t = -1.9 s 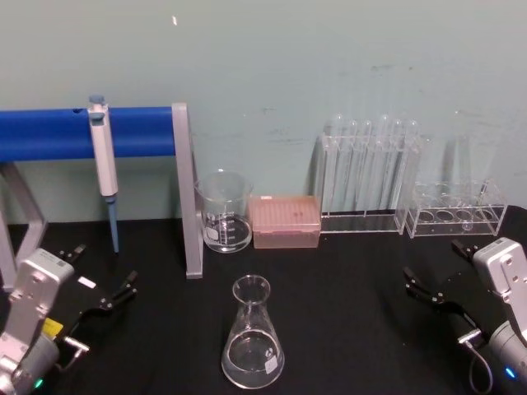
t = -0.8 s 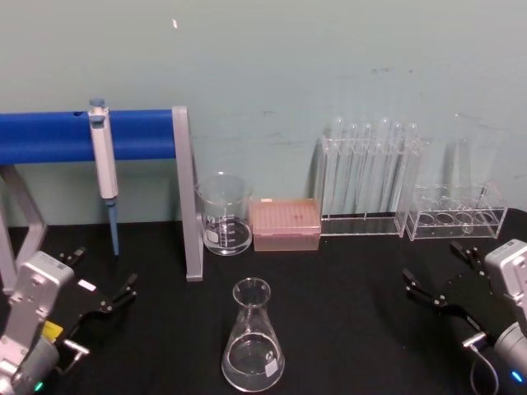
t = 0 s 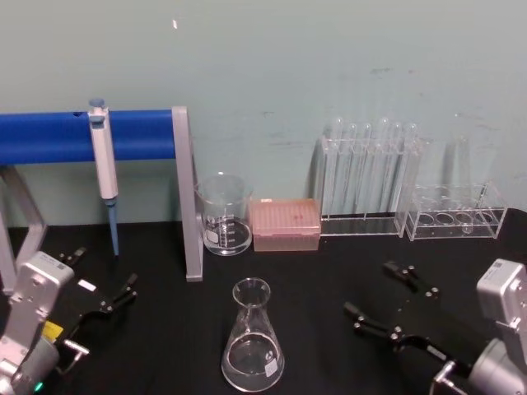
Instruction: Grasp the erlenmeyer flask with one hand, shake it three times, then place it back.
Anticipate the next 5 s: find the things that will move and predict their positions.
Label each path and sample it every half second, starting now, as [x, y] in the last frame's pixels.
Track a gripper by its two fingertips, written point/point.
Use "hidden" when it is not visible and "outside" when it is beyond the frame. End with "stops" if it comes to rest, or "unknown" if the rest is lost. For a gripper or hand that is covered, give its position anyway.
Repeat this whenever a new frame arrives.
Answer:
robot's right gripper: [352, 310]/[389, 271] [298, 333]/[330, 286] [279, 335]/[309, 288] [268, 330]/[297, 285] [257, 330]/[284, 286] [249, 326]/[275, 282] [241, 326]/[267, 282] [237, 325]/[263, 282] stops

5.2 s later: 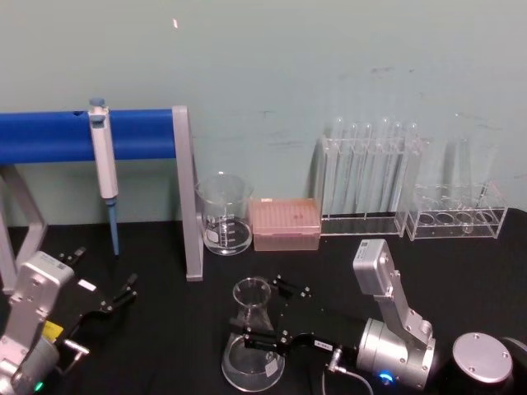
glass erlenmeyer flask: [253, 339] [253, 338] [253, 338] [251, 333] [251, 311] [267, 289] [286, 276] [306, 263] [276, 274] [240, 288] [210, 299]
robot's right gripper: [237, 324]/[259, 285] [242, 314]/[254, 294] [242, 314]/[254, 294] [241, 315]/[253, 294] [241, 289]/[254, 269] [263, 256]/[278, 237] [287, 241]/[303, 223] [303, 237]/[320, 220] [282, 245]/[299, 227] [221, 266]/[235, 246] [199, 274]/[213, 253]

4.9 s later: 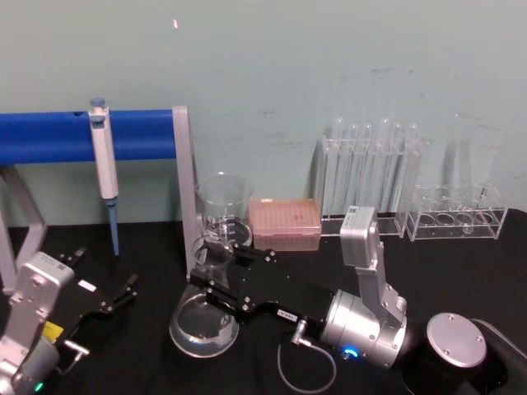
glass erlenmeyer flask: [206, 301] [238, 284] [316, 261] [370, 255] [362, 257] [282, 273] [259, 278] [291, 266] [361, 255] [403, 254] [365, 259]
robot's right gripper: [199, 274]/[213, 253] [226, 259]/[241, 239] [310, 233]/[329, 218] [398, 224]/[421, 213] [361, 227]/[383, 215] [271, 248]/[289, 231] [231, 261]/[248, 242] [261, 247]/[280, 230] [359, 227]/[383, 217] [420, 223]/[446, 216] [353, 227]/[377, 216]

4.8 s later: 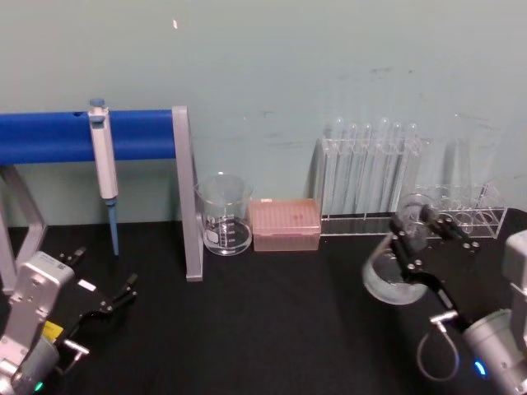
glass erlenmeyer flask: [400, 253] [324, 265] [262, 275] [253, 281] [252, 287] [251, 296] [254, 305] [257, 314] [259, 322] [259, 326] [259, 331]
robot's right gripper: [400, 224]/[426, 216] [303, 234]/[324, 221] [255, 248]/[275, 232] [246, 252]/[266, 235] [244, 257]/[263, 240] [242, 267]/[260, 250] [242, 277]/[259, 259] [247, 288]/[263, 269] [247, 295]/[263, 277] [246, 300]/[261, 282] [246, 304]/[261, 286]

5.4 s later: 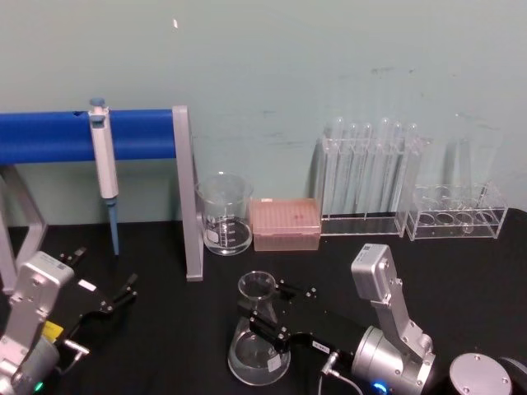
robot's right gripper: [246, 306]/[261, 288] [247, 309]/[262, 291] [247, 309]/[262, 291] [248, 310]/[263, 292] [241, 319]/[269, 285] [239, 322]/[272, 282] [239, 321]/[272, 282] [238, 320]/[271, 281] [246, 324]/[279, 285] [276, 327]/[311, 289] [325, 303]/[366, 272]

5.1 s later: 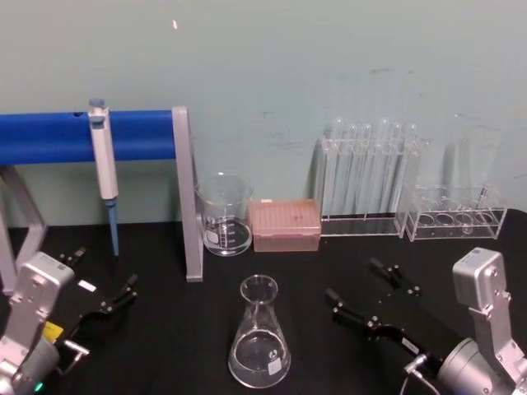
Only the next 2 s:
robot's right gripper: [333, 297]/[375, 268] [356, 283]/[402, 261] [363, 278]/[411, 262] [360, 280]/[408, 266] [354, 281]/[400, 266]

